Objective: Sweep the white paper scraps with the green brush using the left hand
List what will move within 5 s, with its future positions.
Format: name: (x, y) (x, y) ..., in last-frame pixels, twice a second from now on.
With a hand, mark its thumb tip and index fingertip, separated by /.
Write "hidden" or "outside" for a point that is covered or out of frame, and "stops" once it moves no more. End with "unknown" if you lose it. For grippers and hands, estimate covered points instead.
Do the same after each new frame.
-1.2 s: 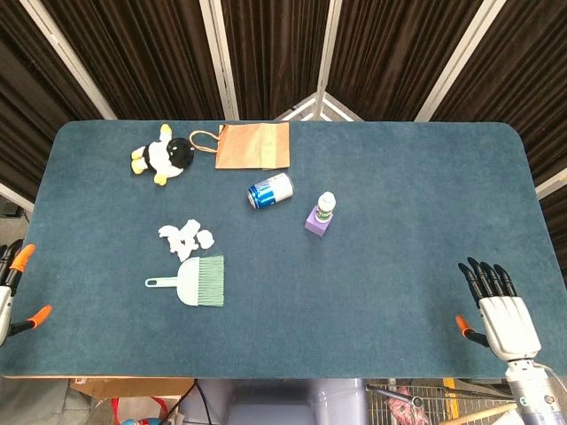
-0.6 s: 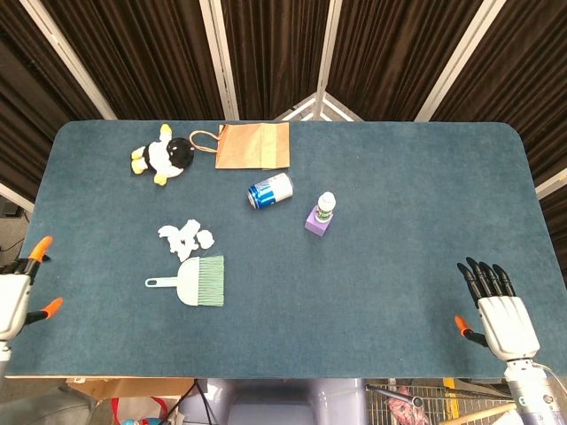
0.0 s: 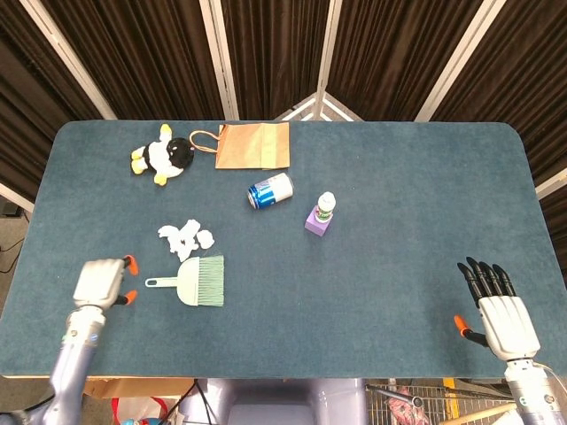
green hand brush: (193, 281) (193, 281) (193, 281) (202, 282) (223, 254) (218, 231) (135, 223) (138, 225) (150, 232) (115, 230) (122, 221)
white paper scrap: (170, 235) (170, 235) (170, 235) (170, 235) hidden hidden (169, 235) hidden hidden (139, 248) (125, 239)
white paper scrap: (189, 231) (189, 231) (189, 231) (189, 231) (189, 231) hidden (183, 227) hidden hidden (165, 234) (165, 236)
white paper scrap: (184, 251) (184, 251) (184, 251) (184, 251) (184, 251) (184, 251) (181, 251) (180, 251) hidden hidden (164, 261)
white paper scrap: (205, 239) (205, 239) (205, 239) (205, 239) (205, 239) (205, 239) (192, 233) hidden hidden (180, 226) (185, 233)
left robot hand: (136, 292)/(136, 273) (160, 289)/(161, 273) (167, 288)/(167, 276) (172, 284)/(175, 272) (193, 257)/(196, 243) (193, 233)/(193, 221) (105, 230)/(104, 218) (108, 232)/(107, 220) (121, 238)/(121, 225) (84, 238)/(84, 226) (90, 230)/(89, 218)

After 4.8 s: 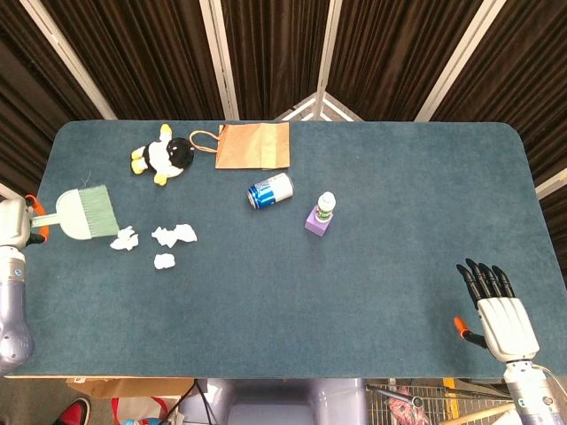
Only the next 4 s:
green hand brush: (79, 214) (187, 230) (163, 236) (73, 214) (145, 226) (168, 259) (102, 233) (116, 248) (168, 293)
white paper scrap: (125, 239) hidden hidden (122, 241) (122, 241) (122, 241) hidden (109, 235) (109, 235)
white paper scrap: (165, 236) (165, 236) hidden (152, 250) (152, 250) (152, 248) (135, 242) (128, 239) (128, 239)
white paper scrap: (164, 261) (164, 261) (164, 263) (159, 262) (164, 262) hidden hidden (149, 266) (147, 273)
white paper scrap: (185, 233) hidden hidden (162, 236) hidden (162, 236) stops
left robot hand: (45, 227)/(43, 214) (158, 236)/(159, 223) (136, 243)/(136, 231) (40, 228)/(37, 215) (114, 235)/(114, 221) (140, 263)/(140, 251) (71, 243)/(69, 230) (84, 258)/(83, 244) (136, 297)/(137, 282)

